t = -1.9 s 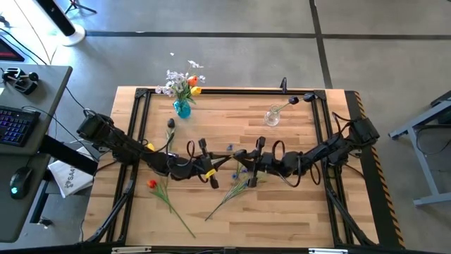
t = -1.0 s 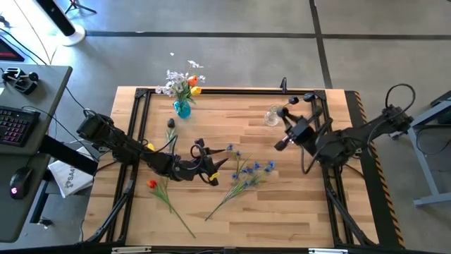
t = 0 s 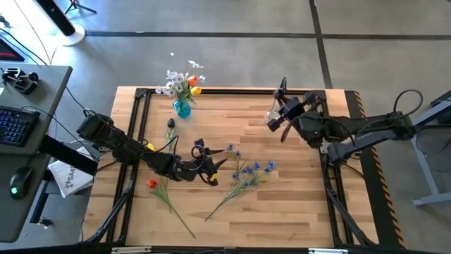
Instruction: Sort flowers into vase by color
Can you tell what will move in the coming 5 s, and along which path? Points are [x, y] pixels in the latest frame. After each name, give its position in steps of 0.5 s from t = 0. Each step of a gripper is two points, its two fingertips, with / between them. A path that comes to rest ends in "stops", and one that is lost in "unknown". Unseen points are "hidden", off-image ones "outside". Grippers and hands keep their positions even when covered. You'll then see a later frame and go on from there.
robot's left gripper: [224, 151]/[227, 158] [224, 151]/[226, 158] [224, 151]/[226, 159] [224, 151]/[226, 158] [224, 151]/[226, 158] [223, 151]/[226, 158] [212, 171]/[212, 179] [214, 177]/[214, 184] [216, 191]/[218, 199] [229, 202]/[230, 210] [228, 193]/[230, 201]
robot's right gripper: [277, 94]/[277, 94] [276, 95]/[284, 90] [282, 94]/[292, 87] [286, 94]/[296, 87] [292, 90]/[306, 82] [265, 124]/[272, 109] [251, 169]/[254, 152] [255, 170]/[262, 156] [274, 186]/[278, 171] [270, 190]/[274, 176] [267, 191]/[270, 176]

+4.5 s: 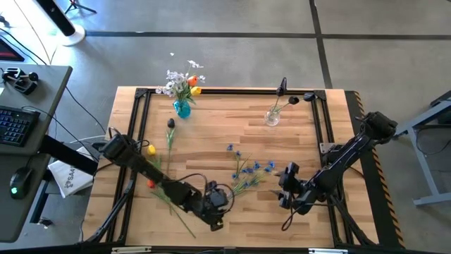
blue flower sprig: [240, 182] [236, 180] [232, 177] stops
yellow tulip: [160, 176] [160, 176] [160, 176] [160, 176] [160, 176] [160, 176] [163, 176] [164, 175] [164, 175] [169, 170] [183, 162]
robot's left gripper: [229, 202]/[230, 210] [228, 193]/[230, 201] [224, 192]/[226, 200] [199, 183]/[203, 190] [162, 173]/[170, 176] [154, 174]/[160, 174] [163, 170]/[164, 170] [161, 166]/[163, 167] [160, 168]/[166, 168] [166, 165]/[166, 165] [189, 152]/[189, 152]
robot's right gripper: [270, 190]/[274, 176] [267, 191]/[270, 176] [266, 190]/[269, 175] [266, 190]/[269, 175] [266, 190]/[269, 175] [266, 190]/[269, 175] [265, 190]/[269, 175] [265, 190]/[269, 175] [265, 190]/[269, 175] [265, 190]/[269, 175] [261, 205]/[260, 188]

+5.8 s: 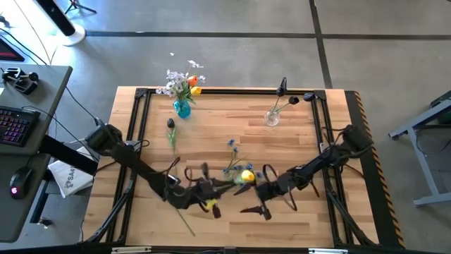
blue flower sprig: [230, 176] [230, 176] [230, 176] [230, 176] [230, 176] [230, 176] [230, 176] [229, 173] [225, 166] [222, 161] [222, 161]
yellow tulip: [225, 186] [237, 193] [237, 191] [238, 190] [237, 188] [239, 184] [240, 183] [238, 185] [223, 176] [186, 143] [157, 110]
robot's left gripper: [236, 183]/[236, 183] [245, 190]/[245, 190] [245, 191]/[245, 191] [245, 190]/[245, 190] [240, 184]/[241, 190] [242, 177]/[243, 186] [246, 178]/[246, 186] [245, 185]/[245, 186] [227, 171]/[227, 171] [187, 131]/[187, 131] [155, 103]/[155, 103]
robot's right gripper: [240, 212]/[234, 196] [232, 199]/[232, 196] [234, 199]/[233, 192] [233, 197]/[232, 194] [234, 192]/[234, 192] [238, 189]/[238, 189] [238, 190]/[238, 189] [238, 190]/[238, 190] [243, 192]/[243, 183] [248, 193]/[249, 183] [248, 192]/[248, 182]

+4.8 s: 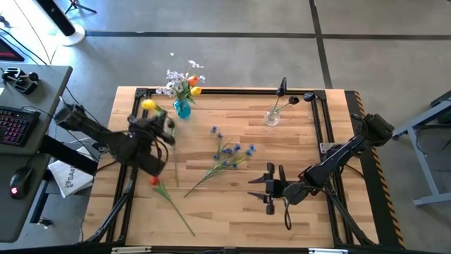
yellow tulip: [162, 115] [149, 103] [154, 110] [150, 106] [148, 113] [143, 97] [148, 95] [157, 95] [163, 97] [167, 99] [172, 97]
robot's left gripper: [165, 110]/[166, 110] [153, 101]/[153, 101] [166, 118]/[166, 118] [151, 102]/[151, 102] [162, 115]/[162, 115] [152, 93]/[152, 93] [157, 91]/[157, 91] [166, 93]/[166, 93] [165, 92]/[167, 93] [167, 90]/[173, 94] [166, 91]/[174, 98]

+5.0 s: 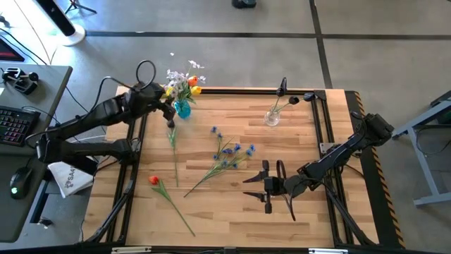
blue flower sprig: [222, 161] [222, 161] [222, 161] [222, 161] [222, 161] [222, 161] [222, 161] [222, 161] [222, 161] [223, 159] [262, 171]
robot's left gripper: [166, 91]/[174, 98] [157, 98]/[165, 107] [146, 103]/[155, 112] [139, 100]/[149, 108] [149, 128]/[158, 134] [164, 176]/[171, 184] [201, 189]/[207, 198] [202, 175]/[209, 184] [199, 176]/[204, 183] [205, 177]/[206, 177] [235, 187]/[235, 187]
robot's right gripper: [243, 192]/[243, 183] [244, 192]/[243, 183] [244, 192]/[243, 183] [244, 192]/[243, 183] [249, 194]/[249, 185] [265, 197]/[264, 188] [258, 192]/[258, 183] [257, 192]/[257, 184] [257, 192]/[257, 184] [258, 196]/[258, 187] [261, 195]/[260, 187]

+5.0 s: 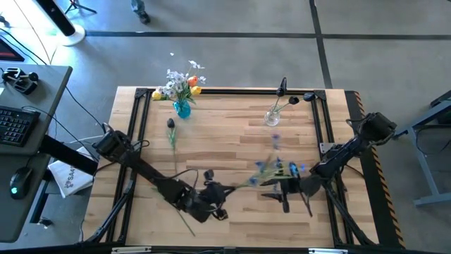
blue flower sprig: [262, 171] [273, 170] [279, 172] [279, 171] [278, 167] [278, 166] [279, 167] [299, 131] [301, 105] [294, 99] [288, 96]
robot's left gripper: [235, 187]/[235, 187] [248, 185]/[248, 185] [248, 184]/[248, 184] [245, 182]/[245, 182] [245, 181]/[245, 181] [247, 178]/[247, 178] [246, 175]/[247, 179] [231, 172]/[234, 178] stops
robot's right gripper: [261, 195]/[260, 187] [256, 192]/[256, 182] [251, 189]/[251, 179] [258, 198]/[257, 186] [250, 185]/[250, 172] [249, 184]/[248, 176] [248, 180]/[248, 180] [274, 130]/[274, 130] [284, 100]/[284, 100] [276, 103]/[276, 103] [274, 105]/[279, 99]

